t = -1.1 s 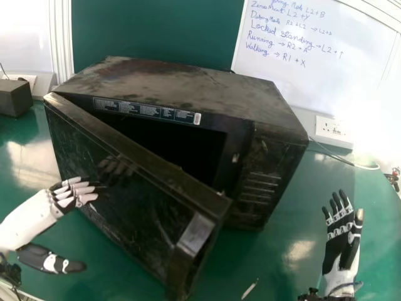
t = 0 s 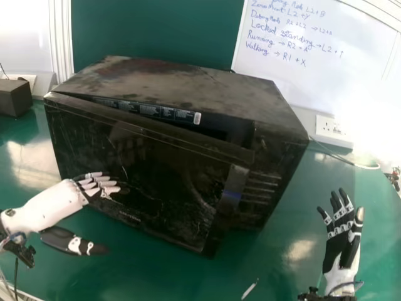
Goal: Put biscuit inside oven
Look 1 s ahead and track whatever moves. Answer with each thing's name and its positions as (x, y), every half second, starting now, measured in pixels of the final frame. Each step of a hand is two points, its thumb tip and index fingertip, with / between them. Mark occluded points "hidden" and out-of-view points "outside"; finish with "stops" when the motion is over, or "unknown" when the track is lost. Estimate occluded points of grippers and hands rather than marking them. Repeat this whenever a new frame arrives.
black microwave door: (145, 171) (146, 162) (147, 159)
left robot hand: (109, 251)/(129, 191) (116, 242)/(134, 189) (119, 242)/(138, 189)

